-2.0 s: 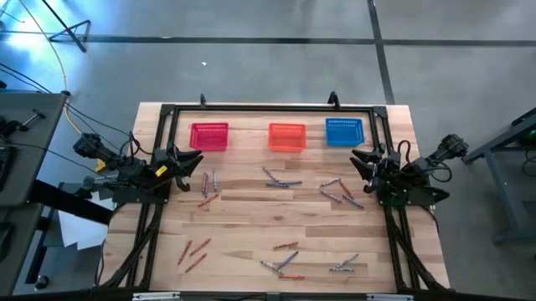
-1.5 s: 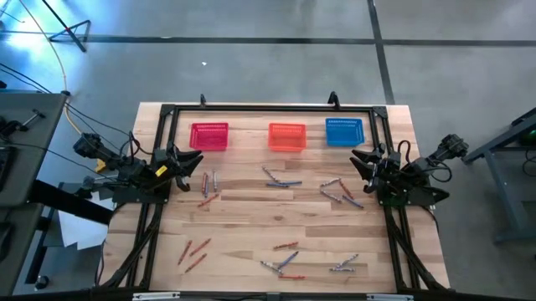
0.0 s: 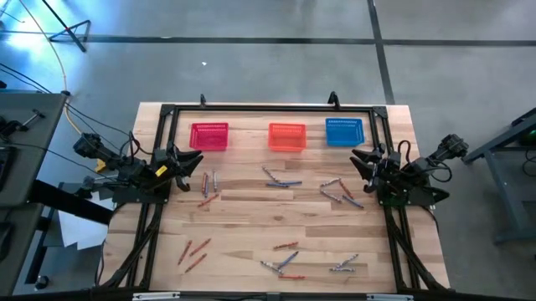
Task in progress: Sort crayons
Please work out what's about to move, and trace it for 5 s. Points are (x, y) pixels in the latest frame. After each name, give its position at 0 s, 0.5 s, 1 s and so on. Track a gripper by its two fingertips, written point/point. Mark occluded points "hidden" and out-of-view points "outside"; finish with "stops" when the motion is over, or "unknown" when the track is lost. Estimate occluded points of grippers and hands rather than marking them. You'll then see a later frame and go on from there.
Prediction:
robot's left gripper: (202, 152)/(203, 156) (202, 152)/(203, 156) (202, 152)/(203, 156) (202, 152)/(203, 156) (201, 152)/(203, 156) (200, 151)/(201, 155) (201, 153)/(201, 157) (219, 154)/(221, 159) (240, 156)/(241, 161) (250, 160)/(252, 164) (251, 161)/(252, 165)
robot's right gripper: (350, 157)/(352, 151) (350, 159)/(351, 153) (351, 157)/(352, 151) (351, 157)/(352, 152) (351, 157)/(352, 152) (351, 156)/(352, 151) (354, 154)/(355, 148) (349, 156)/(351, 149) (349, 173)/(353, 168) (355, 193)/(361, 189) (350, 206)/(356, 202)

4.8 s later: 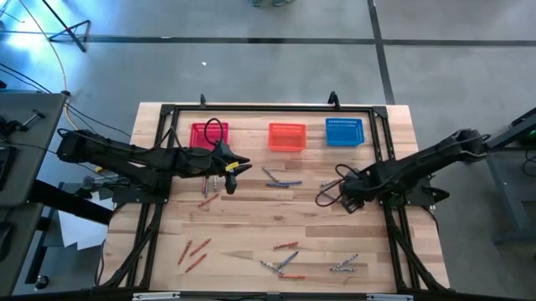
blue crayon: (353, 201) (353, 201) (353, 201) (354, 202) (354, 203) (354, 203) hidden hidden hidden (295, 126) (288, 132)
robot's right gripper: (355, 203)/(361, 199) (352, 206)/(358, 202) (354, 206)/(358, 201) (352, 205)/(357, 200) (352, 205)/(354, 202) (353, 205)/(353, 205) (350, 202)/(350, 202) (316, 170)/(316, 170) (301, 130)/(301, 130) (289, 123)/(289, 123) (289, 132)/(289, 132)

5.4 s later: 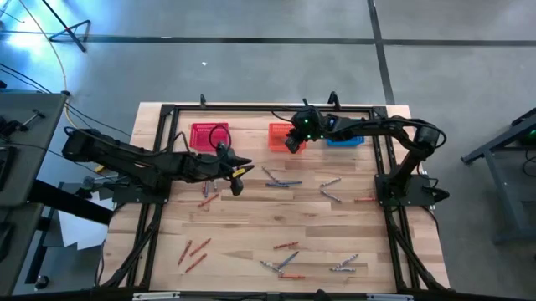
blue crayon: (290, 183) (290, 183) (290, 183) (290, 183) (290, 183) (289, 181) (287, 171) (286, 161) (289, 125) (290, 127) (286, 141)
gray crayon: (271, 175) (271, 175) (271, 175) (271, 175) (271, 175) (271, 173) (271, 166) (271, 158) stops
robot's left gripper: (253, 162)/(255, 166) (254, 162)/(256, 166) (254, 165)/(256, 170) (254, 166)/(255, 171) (252, 167)/(254, 172) (252, 172)/(253, 177) stops
robot's right gripper: (286, 136)/(289, 132) (294, 140)/(297, 136) (306, 173)/(307, 168) (295, 184)/(295, 179) (294, 186)/(294, 181) (294, 186)/(295, 182) (296, 184)/(297, 184) (291, 161)/(291, 161) (292, 128)/(292, 128) (291, 133)/(291, 133) (289, 136)/(291, 132)

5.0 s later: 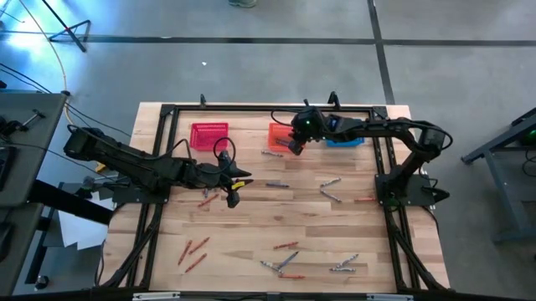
blue crayon: (277, 186) (277, 186) (277, 186) (277, 186) (278, 185) (278, 185) (283, 172) (291, 145) (292, 136) stops
robot's right gripper: (289, 136)/(291, 132) (283, 171)/(284, 166) (279, 181)/(280, 176) (279, 185)/(280, 181) (281, 189)/(282, 184) (282, 188)/(282, 186) (283, 179)/(283, 179) (291, 137)/(291, 137) (291, 138)/(293, 135) (291, 153)/(293, 149) (297, 202)/(298, 197)

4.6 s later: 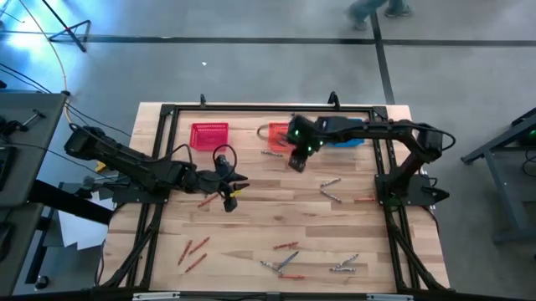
robot's left gripper: (248, 179)/(249, 184) (248, 179)/(249, 184) (247, 193)/(247, 198) (245, 204)/(245, 209) stops
robot's right gripper: (291, 161)/(293, 157) (295, 209)/(296, 203) (292, 240)/(293, 235) (288, 249)/(287, 243) (290, 248)/(288, 242) (289, 244)/(287, 239) (289, 238)/(287, 233) (289, 236)/(288, 234) (288, 234)/(288, 234) (306, 203)/(306, 203) (326, 154)/(326, 154)

